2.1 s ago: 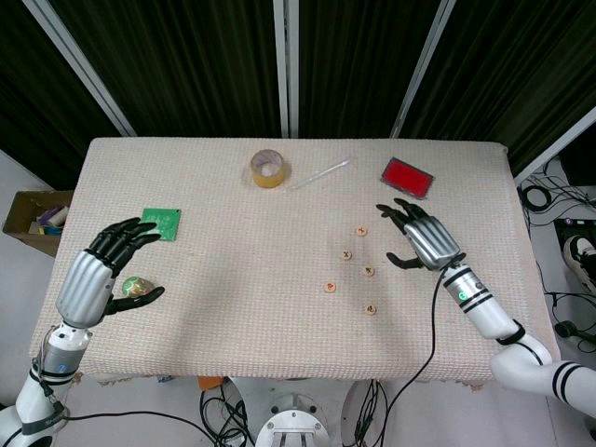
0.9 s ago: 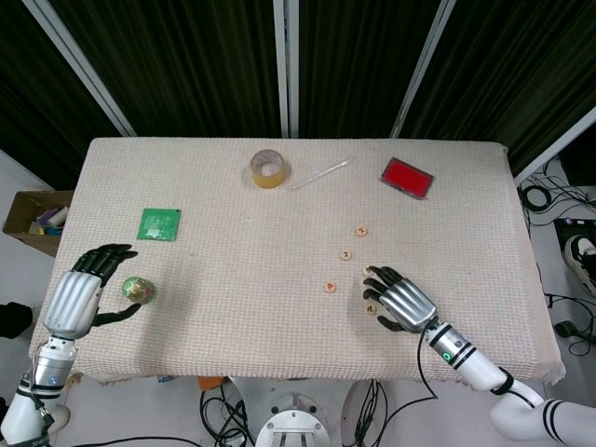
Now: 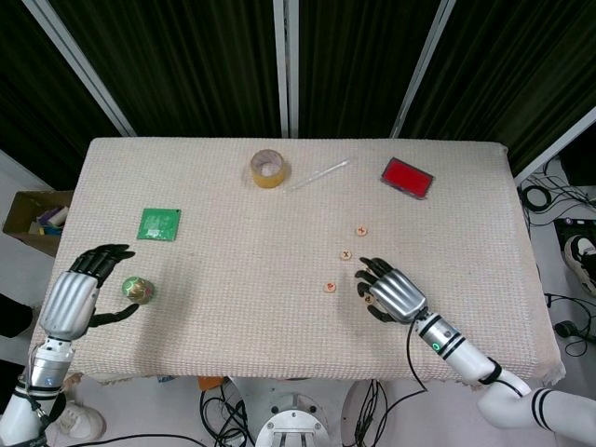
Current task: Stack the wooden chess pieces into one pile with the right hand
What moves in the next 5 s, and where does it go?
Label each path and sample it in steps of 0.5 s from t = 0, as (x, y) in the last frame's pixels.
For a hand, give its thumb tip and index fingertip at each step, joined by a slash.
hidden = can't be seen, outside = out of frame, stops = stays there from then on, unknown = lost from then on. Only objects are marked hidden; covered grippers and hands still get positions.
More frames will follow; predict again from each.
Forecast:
wooden chess piece with black character: (369, 299) (343, 284) (332, 287) stops
wooden chess piece with black character: (369, 271) hidden hidden hidden hidden hidden (369, 271) (364, 272) (351, 275) (335, 285) (331, 284)
right robot hand: (368, 307)/(361, 295) (343, 292)/(335, 281) (332, 293)/(325, 283) (332, 293)/(324, 282) (332, 293)/(322, 282) (354, 286)/(341, 267) (372, 280)/(364, 262) (364, 280)/(358, 266) (351, 284)/(344, 271) (337, 291)/(330, 281) (334, 291)/(326, 281)

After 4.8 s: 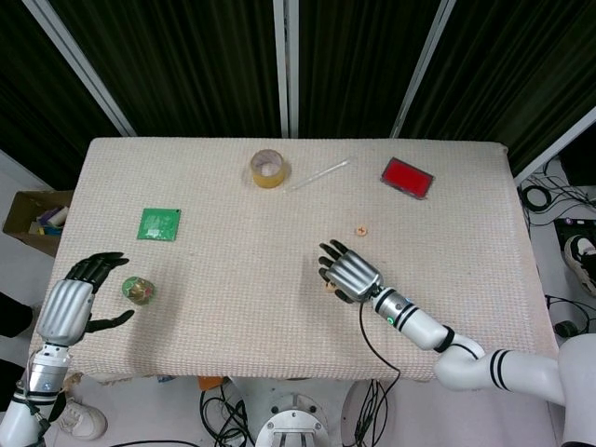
wooden chess piece with black character: hidden hidden hidden hidden (346, 254) (346, 254) (346, 254) (339, 264) (332, 279) stops
right robot hand: (335, 291)/(328, 281) (332, 291)/(324, 281) (332, 291)/(322, 279) (339, 288)/(326, 273) (356, 270)/(343, 251) (350, 263)/(341, 248) (348, 259)/(342, 249) (341, 269)/(334, 258) (336, 285)/(328, 275) stops

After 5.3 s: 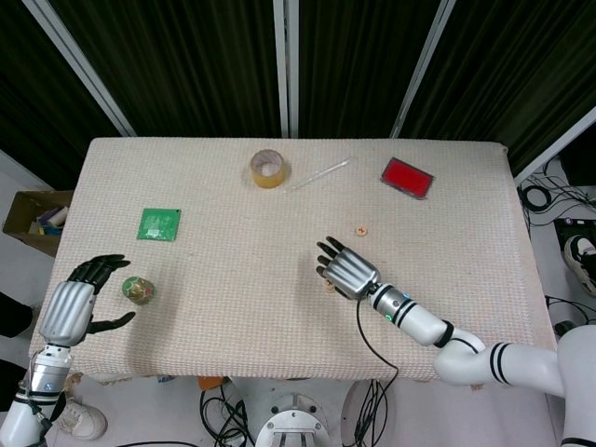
wooden chess piece with red character: (361, 230) hidden (361, 230) (361, 230) (361, 230) (349, 243) (334, 275) (330, 281) stops
right robot hand: (335, 288)/(324, 277) (358, 265)/(343, 245) (370, 238)/(363, 222) (364, 237)/(359, 223) (361, 237)/(358, 225) (350, 250)/(345, 238) (338, 281)/(330, 270) (334, 286)/(326, 277) stops

